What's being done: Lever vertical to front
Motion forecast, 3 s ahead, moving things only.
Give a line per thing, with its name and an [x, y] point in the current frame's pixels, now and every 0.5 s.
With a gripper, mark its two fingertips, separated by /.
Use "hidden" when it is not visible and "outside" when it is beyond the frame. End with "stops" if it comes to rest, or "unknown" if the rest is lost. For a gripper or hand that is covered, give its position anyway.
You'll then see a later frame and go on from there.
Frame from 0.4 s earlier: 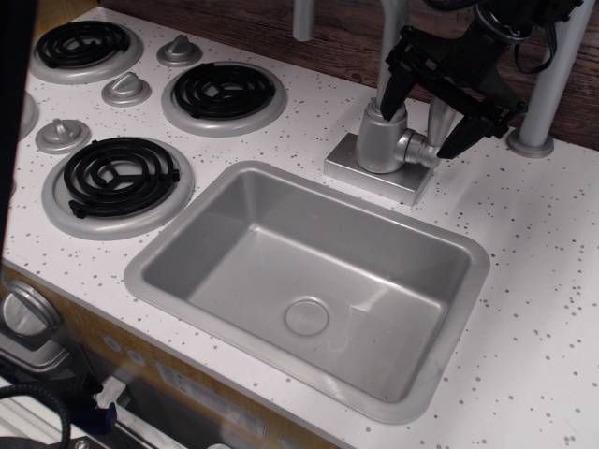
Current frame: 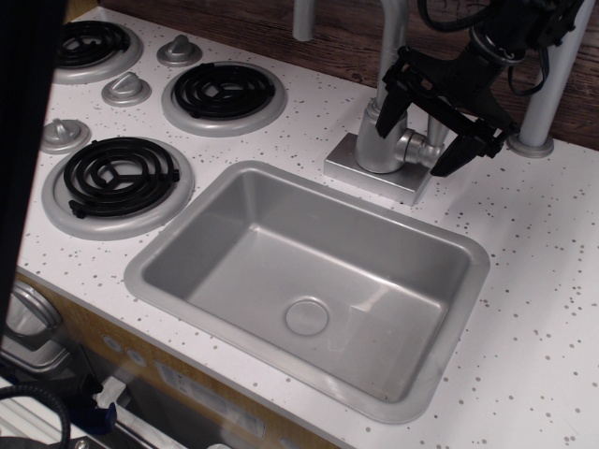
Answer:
silver faucet lever: [435, 134] [435, 134] [435, 134] [434, 134] [426, 153] [420, 171] [419, 177]
black robot gripper: [382, 137]/[433, 174] [396, 126]/[439, 157] [410, 115]/[444, 139] [424, 104]/[450, 122] [408, 149]/[433, 163] [410, 173]/[421, 179] [385, 184]/[397, 190]

